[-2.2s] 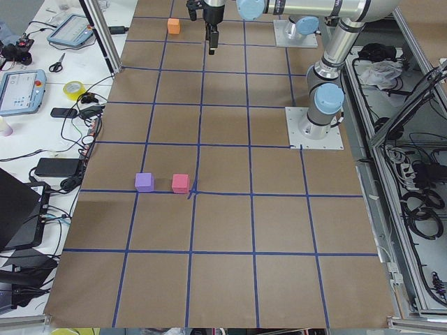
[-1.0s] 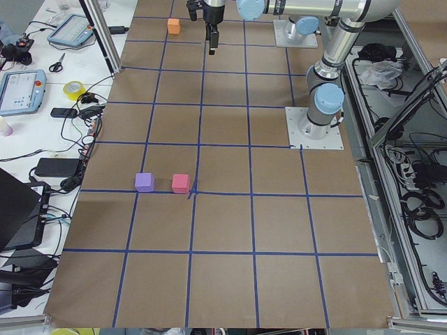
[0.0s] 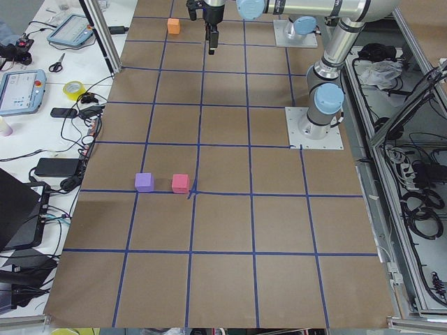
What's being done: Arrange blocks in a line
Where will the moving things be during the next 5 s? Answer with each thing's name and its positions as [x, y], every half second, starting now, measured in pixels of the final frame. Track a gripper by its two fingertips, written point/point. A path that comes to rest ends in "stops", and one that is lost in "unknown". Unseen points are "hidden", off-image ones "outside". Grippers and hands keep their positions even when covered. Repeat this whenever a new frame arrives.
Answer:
orange block: [174, 27] [174, 27] [174, 27] [174, 27] [170, 23] [166, 18] [166, 26] [166, 37] [170, 53] [175, 69] [176, 75]
robot's right gripper: outside [181, 0]/outside [174, 17]/[176, 8] [173, 25]/[175, 16] [173, 30]/[176, 22] [167, 25]/[169, 20] [163, 22]/[165, 17] [164, 38]/[167, 34] [169, 53]/[172, 50] [173, 72]/[177, 68] [175, 80]/[180, 75]

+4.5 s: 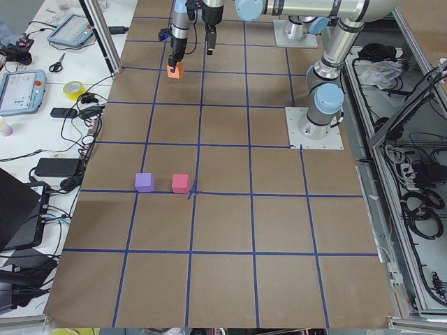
orange block: [175, 70] [176, 76] [177, 81] [178, 85] [178, 85] [178, 85] [178, 85] [178, 85] [178, 85] [176, 88] [172, 95]
robot's left gripper: [209, 56]/[207, 42] [207, 55]/[206, 42] [207, 55]/[205, 42] [199, 62]/[196, 48] [187, 75]/[181, 63] [180, 86]/[172, 74] [178, 87]/[169, 76] [180, 90]/[171, 81] [181, 93]/[172, 83] [181, 93]/[172, 83] [176, 90]/[172, 84]
robot's right gripper: [173, 73]/[177, 69] [174, 80]/[180, 74] [171, 72]/[179, 65] [171, 41]/[177, 34] [184, 10]/[187, 2] outside outside outside outside outside outside

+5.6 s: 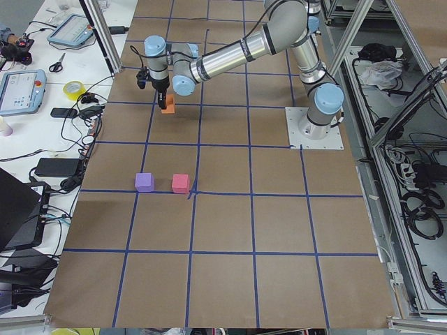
orange block: [168, 104] [166, 134] [164, 163] [159, 173] [160, 175] [161, 177] [162, 179] [162, 180] stops
robot's left gripper: [164, 109]/[165, 101] [160, 141]/[162, 132] [160, 169]/[162, 159] [154, 178]/[157, 168] [154, 180]/[157, 170] [155, 182]/[158, 171] [157, 183]/[159, 173] [157, 185]/[160, 175] stops

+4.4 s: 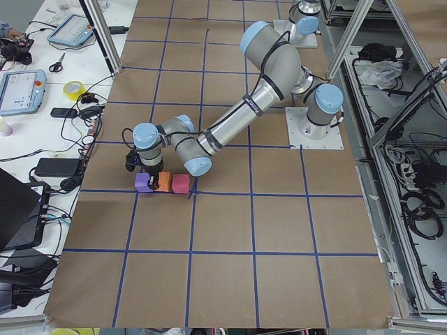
robot's left gripper: [157, 187]/[159, 176] [157, 187]/[159, 177] [157, 188]/[159, 177] [158, 189]/[161, 178] [155, 189]/[159, 171] [159, 163]/[164, 144] [183, 126]/[187, 107] [196, 99]/[198, 81] [201, 64]/[202, 50] [204, 49]/[206, 37] [200, 50]/[201, 36]

